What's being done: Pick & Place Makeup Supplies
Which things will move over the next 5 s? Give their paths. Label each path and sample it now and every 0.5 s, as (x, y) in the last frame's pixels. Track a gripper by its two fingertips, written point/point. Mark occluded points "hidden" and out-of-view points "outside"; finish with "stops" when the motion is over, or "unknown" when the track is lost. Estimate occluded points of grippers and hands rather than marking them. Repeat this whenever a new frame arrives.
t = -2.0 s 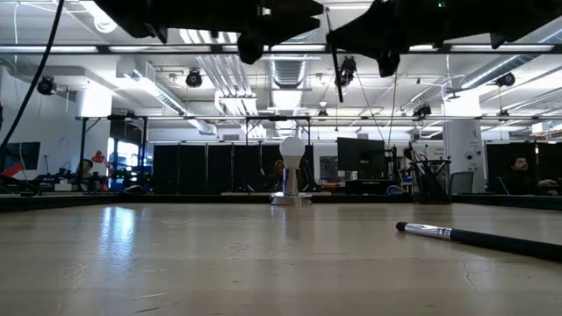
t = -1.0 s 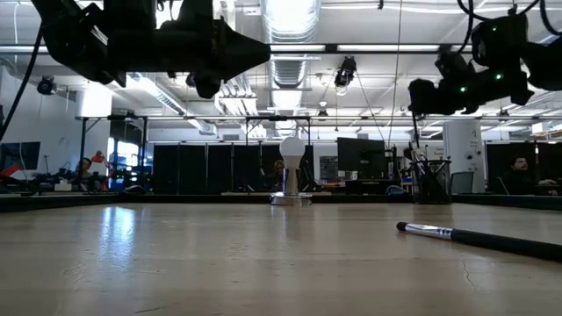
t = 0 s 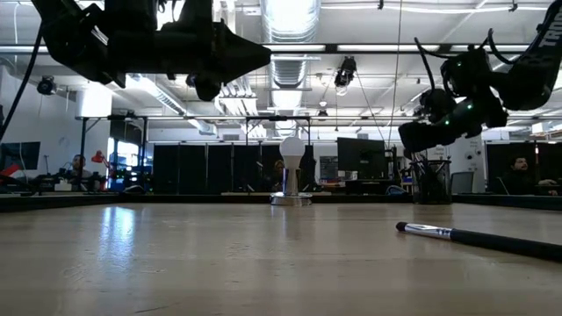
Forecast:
thin black makeup brush: (426, 156) (427, 171) stops
black makeup brush with silver ferrule: (488, 241) (488, 241) (488, 241) (488, 241) (488, 241) (488, 241) (488, 241) (430, 222) (357, 199) (272, 117) (276, 47)
robot's left gripper: (268, 59)/(268, 53) (266, 69)/(267, 64) (249, 86)/(249, 85) (246, 83)/(246, 83) (246, 83)/(246, 83) (241, 97)/(241, 97) (240, 100)/(240, 100) (240, 110)/(240, 110) (247, 108)/(247, 108) (231, 65)/(230, 63) (244, 51)/(240, 37)
robot's right gripper: (414, 145)/(418, 144) (415, 139)/(418, 138) (411, 116)/(411, 116) (407, 100)/(407, 100) (376, 117)/(376, 118) (381, 188)/(381, 189) (404, 221)/(414, 221) (396, 231)/(397, 231) (303, 180)/(303, 180) (282, 61)/(282, 61) (278, 5)/(278, 6)

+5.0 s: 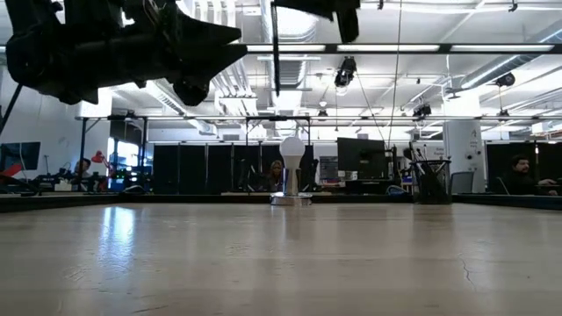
black makeup brush with silver ferrule: (276, 47) (270, 18) (267, 18) (252, 63) (191, 214) (162, 246) (148, 279) (162, 302) (165, 280) (202, 178) (239, 77)
robot's left gripper: (244, 51)/(240, 37) (252, 43)/(249, 28) (285, 50)/(285, 36) (282, 46)/(281, 39) (274, 43)/(274, 43) (251, 85)/(251, 85) (178, 127)/(178, 127) (155, 118)/(155, 117) (163, 113)/(162, 112) (179, 76)/(174, 57) (184, 32)/(179, 10)
robot's right gripper: (278, 5)/(278, 6) outside outside outside (277, 6)/(277, 6) (320, 83)/(321, 86) (316, 150)/(306, 164) (360, 295)/(324, 278) (345, 314)/(342, 313) (326, 260)/(325, 259) (309, 110)/(309, 111)

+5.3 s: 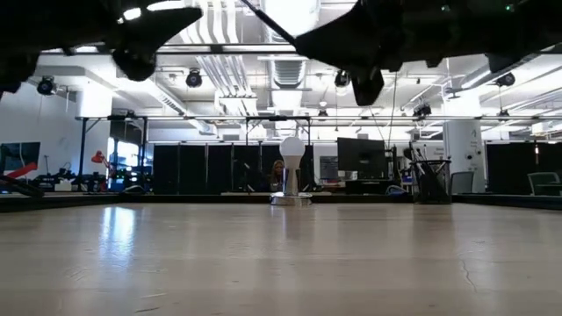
black makeup brush with silver ferrule: (262, 16) (269, 2) (273, 8) (286, 28) (302, 42) (304, 43) (355, 75) (409, 99) (422, 111) (421, 130) (426, 149)
robot's left gripper: (198, 12)/outside outside outside (285, 13)/(285, 12) (304, 4)/(304, 3) (303, 8)/(304, 3) (269, 16)/(270, 2) (256, 62)/(256, 62) (246, 80)/(246, 80) (246, 80)/(246, 80) (241, 83)/(241, 83)
robot's right gripper: (299, 45)/(299, 46) (287, 17)/(287, 18) (287, 15)/(287, 16) (313, 36)/(313, 50) (295, 20)/(297, 33) (290, 17)/(290, 19) (339, 62)/(339, 62) (405, 85)/(406, 85) (424, 94)/(425, 95) (415, 111)/(416, 111) (422, 131)/(423, 131)

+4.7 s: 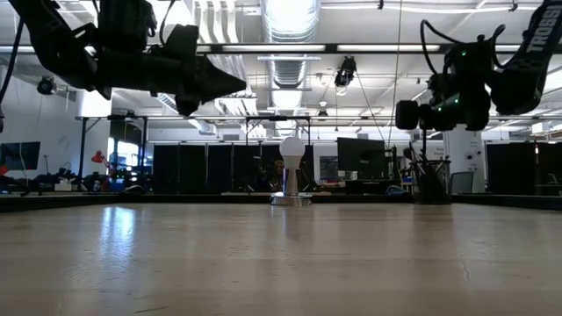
black makeup brush with silver ferrule: (424, 141) (427, 154) (425, 163) (424, 172) stops
robot's left gripper: (244, 84)/(244, 84) (241, 83)/(241, 83) (242, 83)/(242, 83) (242, 83)/(242, 83) (241, 89)/(241, 88) (225, 84)/(225, 84) (204, 97)/(204, 97) (180, 106)/(180, 106) (168, 100)/(168, 100) (161, 105)/(161, 105) (154, 107)/(154, 107)
robot's right gripper: (420, 124)/(421, 124) (422, 135)/(424, 135) (419, 142)/(420, 142) (406, 140)/(414, 139) (404, 143)/(404, 143) (388, 113)/(388, 113) (416, 90)/(416, 90) (433, 82)/(433, 82) (428, 91)/(428, 91) (432, 79)/(432, 79) (434, 87)/(434, 87)

